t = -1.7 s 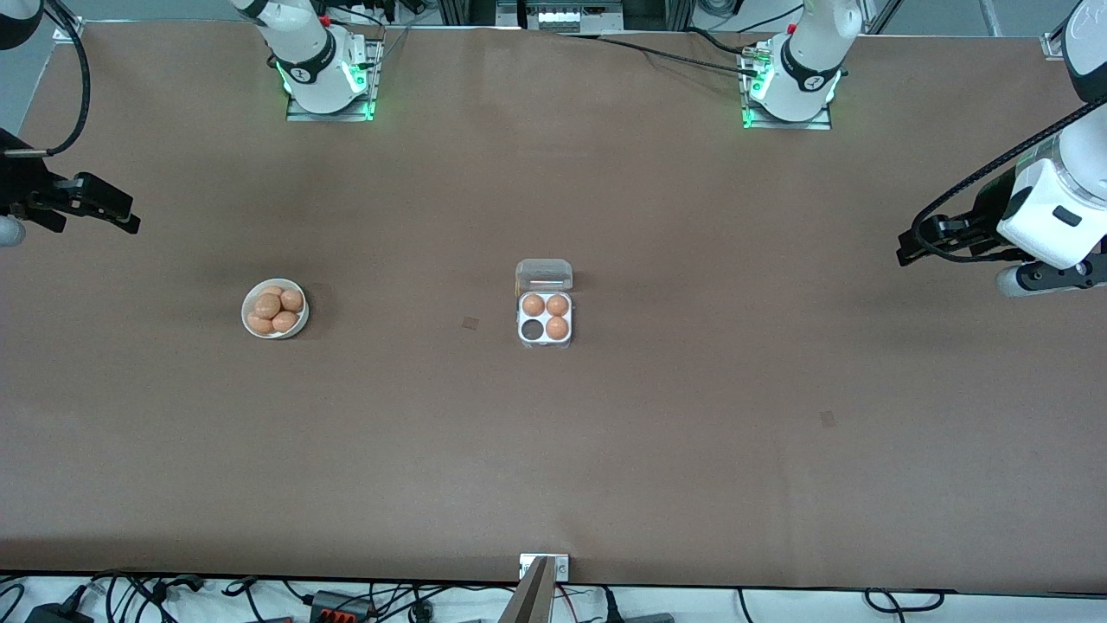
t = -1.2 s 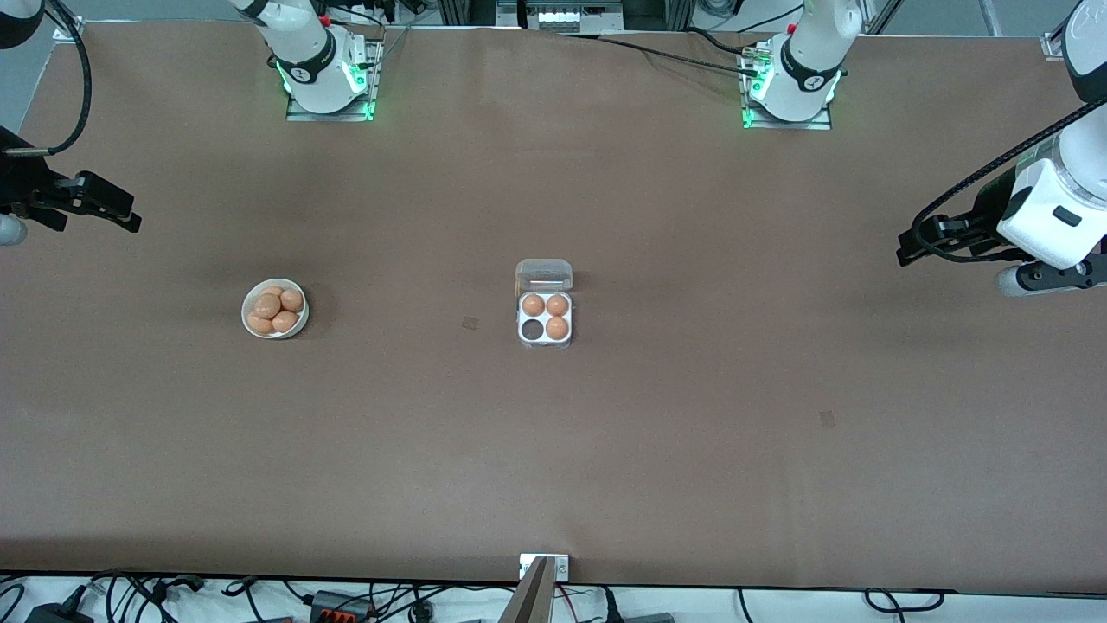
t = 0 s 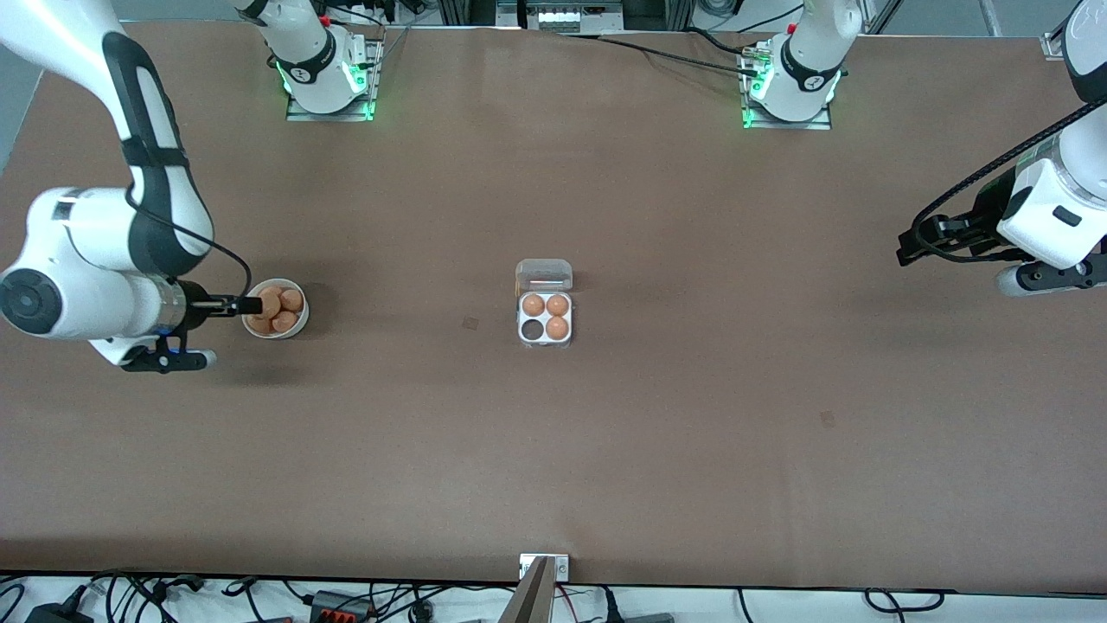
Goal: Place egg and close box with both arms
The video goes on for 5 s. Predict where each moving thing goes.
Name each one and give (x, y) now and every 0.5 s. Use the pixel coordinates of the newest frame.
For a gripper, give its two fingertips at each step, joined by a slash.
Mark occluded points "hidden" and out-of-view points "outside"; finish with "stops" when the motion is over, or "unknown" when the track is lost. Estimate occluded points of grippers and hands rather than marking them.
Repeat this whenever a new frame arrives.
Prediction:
brown egg: (266, 306) (266, 306) (266, 306) (268, 308) (277, 314) (285, 321) (356, 324) (476, 324) (515, 324) (533, 326) (533, 329)
robot's left gripper: (902, 259)/(968, 251) (902, 259)/(968, 251) (902, 259)/(968, 251) (902, 259)/(968, 251) (898, 257)/(963, 249) (898, 257)/(963, 248) (897, 257)/(957, 249) (919, 260)/(946, 258) (910, 259)/(936, 255) (907, 247)/(907, 247) (906, 247)/(907, 246)
robot's right gripper: (207, 307)/(256, 306) (234, 312)/(279, 311) (243, 311)/(275, 311) (246, 308)/(276, 308) (251, 307)/(271, 307) (234, 314)/(256, 314) (345, 347)/(369, 342) (453, 344)/(477, 340) (509, 337)/(531, 334) (519, 336)/(541, 333) (511, 336)/(543, 333)

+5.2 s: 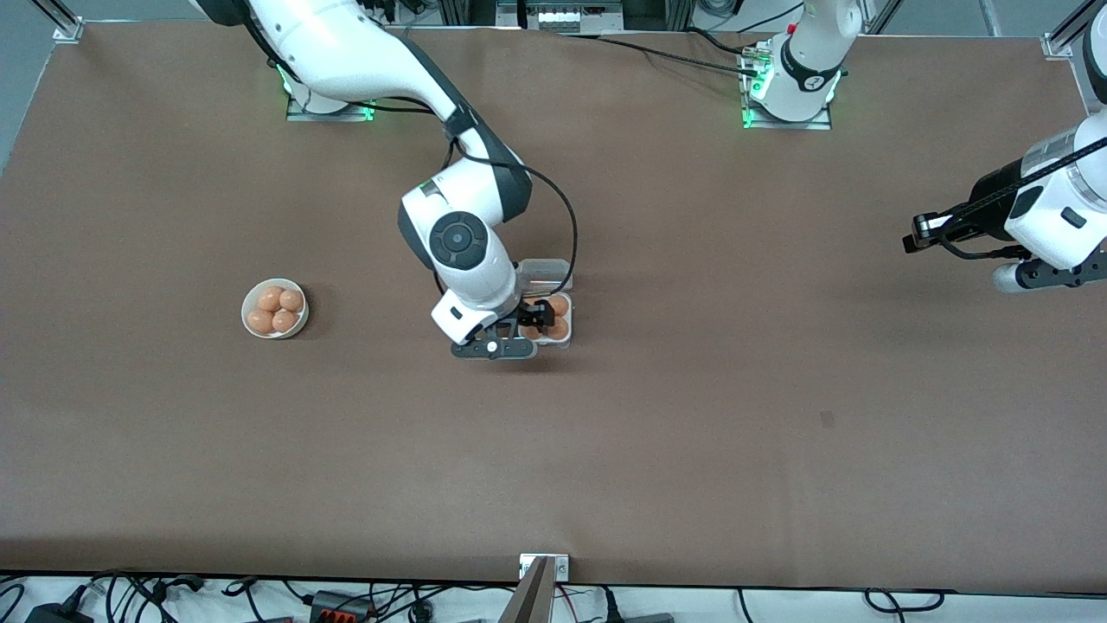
robot's left gripper: (906, 246)/(907, 246) (880, 240)/(881, 240) (823, 231)/(824, 231) (734, 251)/(735, 251) (603, 237)/(603, 237) (577, 248)/(578, 248) (558, 245)/(558, 245) (548, 246)/(548, 246) (549, 263)/(550, 263) (542, 289)/(542, 289) (546, 309)/(546, 309)
robot's right gripper: (490, 330)/(537, 329) (388, 325)/(446, 332) (242, 323)/(304, 323) (105, 293)/(169, 297) (49, 254)/(120, 255) (79, 240)/(145, 240) stops

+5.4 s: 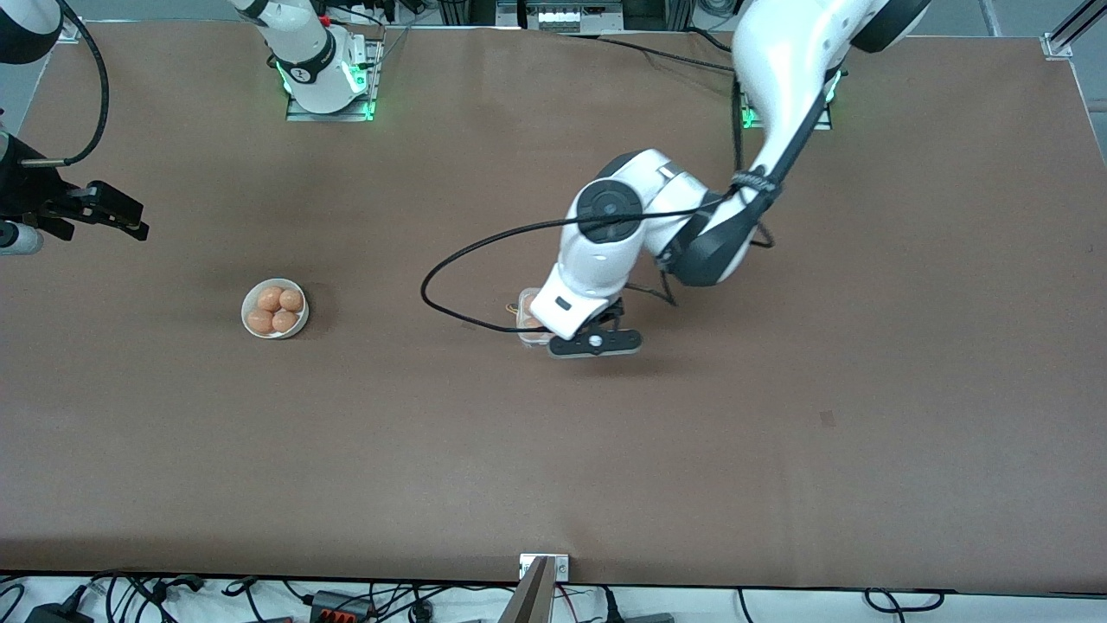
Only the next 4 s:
robot's left gripper: (575, 327)/(575, 327) (691, 338)/(692, 338) (777, 315)/(777, 315) (847, 278)/(848, 278) (849, 261)/(851, 260) (843, 254)/(881, 248) (897, 275)/(964, 265) (884, 245)/(951, 237) (883, 247)/(950, 240)

